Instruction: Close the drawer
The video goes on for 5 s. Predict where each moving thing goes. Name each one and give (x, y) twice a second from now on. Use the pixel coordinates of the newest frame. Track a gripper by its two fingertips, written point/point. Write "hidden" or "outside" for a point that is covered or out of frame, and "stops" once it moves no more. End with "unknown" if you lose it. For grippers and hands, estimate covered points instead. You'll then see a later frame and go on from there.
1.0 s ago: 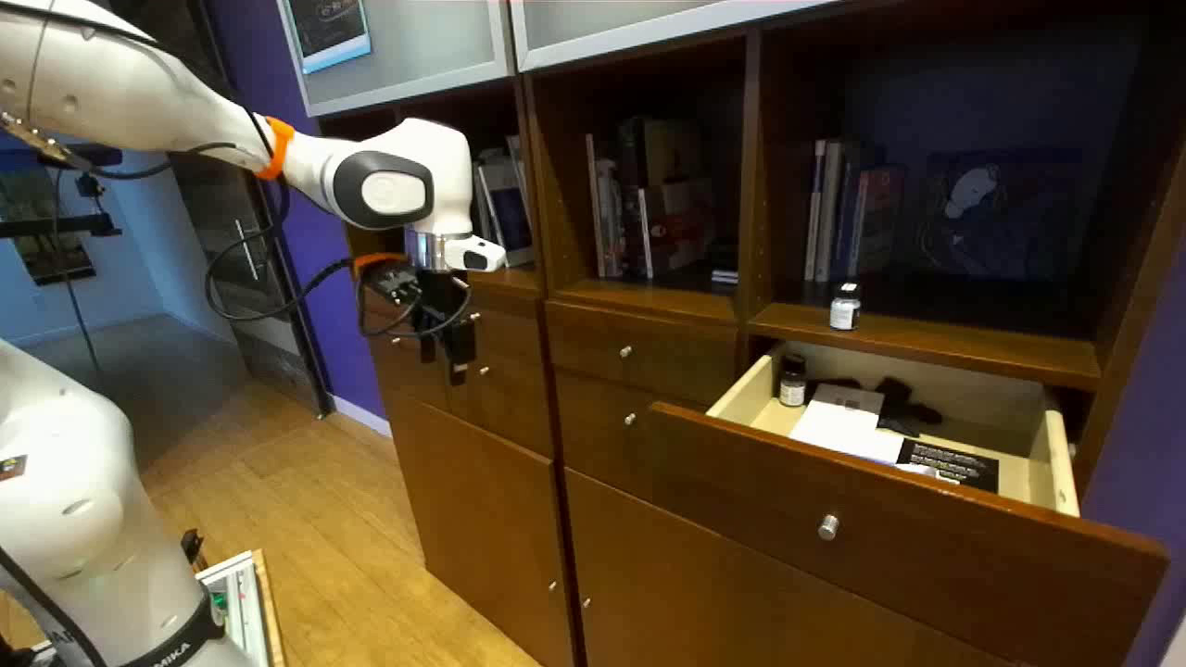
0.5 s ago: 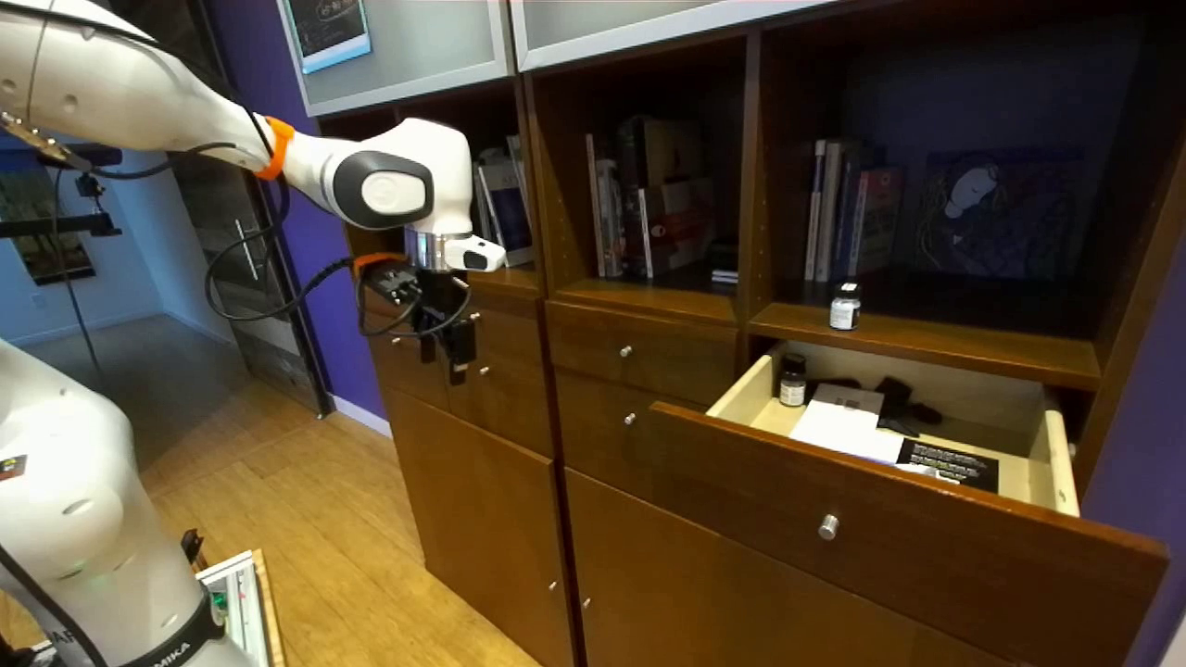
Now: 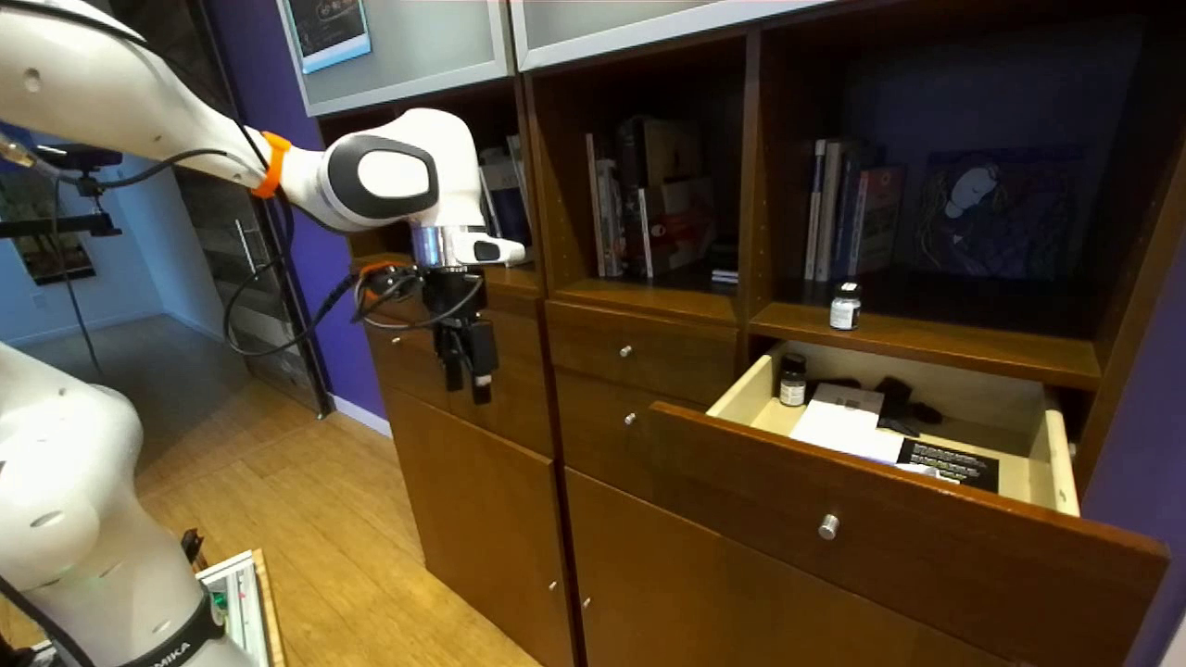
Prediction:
wooden drawer with metal knob: (897, 493) (897, 493) (897, 493) (897, 493) (897, 493) (897, 490) (898, 486) (901, 474) (906, 453) (910, 436) (913, 425)
gripper: (484, 401)/(459, 389) (497, 415)/(472, 431) (550, 426)/(533, 447) (613, 452)/(612, 452) (655, 442)/(654, 443) (687, 433)/(687, 433) (694, 434)/(693, 435) (701, 420)/(701, 421) (725, 400)/(725, 400) (741, 404)/(741, 404) (751, 395)/(750, 395)

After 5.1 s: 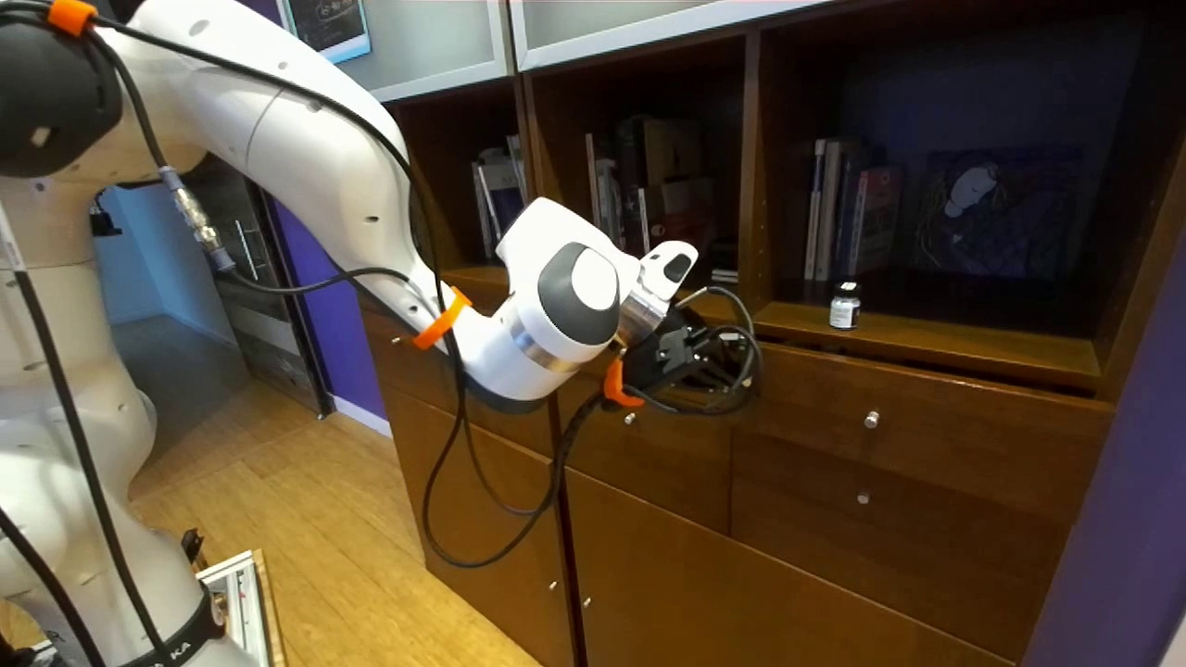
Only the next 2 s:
gripper: (753, 393)/(753, 394) (747, 401)/(747, 401) (668, 456)/(668, 456) (620, 424)/(595, 419) (581, 321)/(546, 305)

